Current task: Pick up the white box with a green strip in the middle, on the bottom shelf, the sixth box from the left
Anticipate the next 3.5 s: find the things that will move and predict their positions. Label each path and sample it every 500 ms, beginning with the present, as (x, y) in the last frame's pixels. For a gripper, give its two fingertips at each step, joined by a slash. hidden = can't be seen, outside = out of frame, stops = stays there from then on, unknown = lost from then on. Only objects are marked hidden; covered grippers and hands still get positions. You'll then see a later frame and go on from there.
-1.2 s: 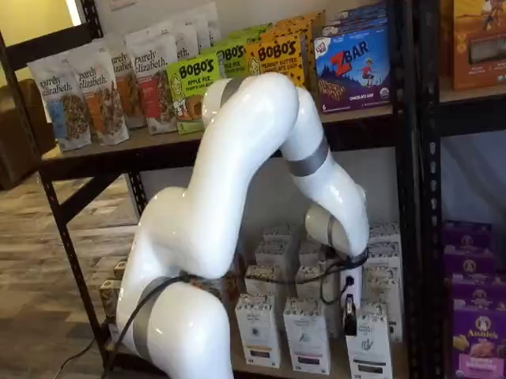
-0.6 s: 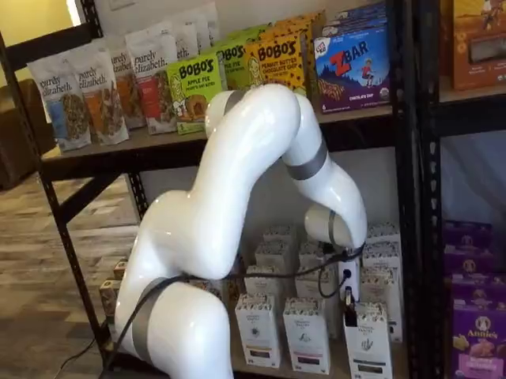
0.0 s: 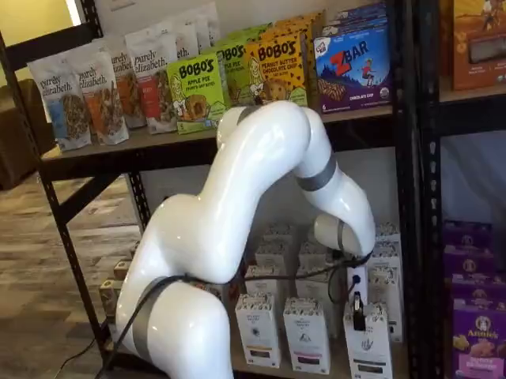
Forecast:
white box with green strip: (368, 342) (368, 342) (368, 342) (368, 342) (368, 342) (368, 343) (356, 349) (330, 341)
gripper: (360, 326)/(360, 300) (362, 332)/(362, 307) (362, 336)/(363, 312) (362, 332)/(363, 314) (362, 332)/(363, 314) (362, 330)/(363, 316) (349, 336)/(350, 321) (326, 329)/(328, 315)

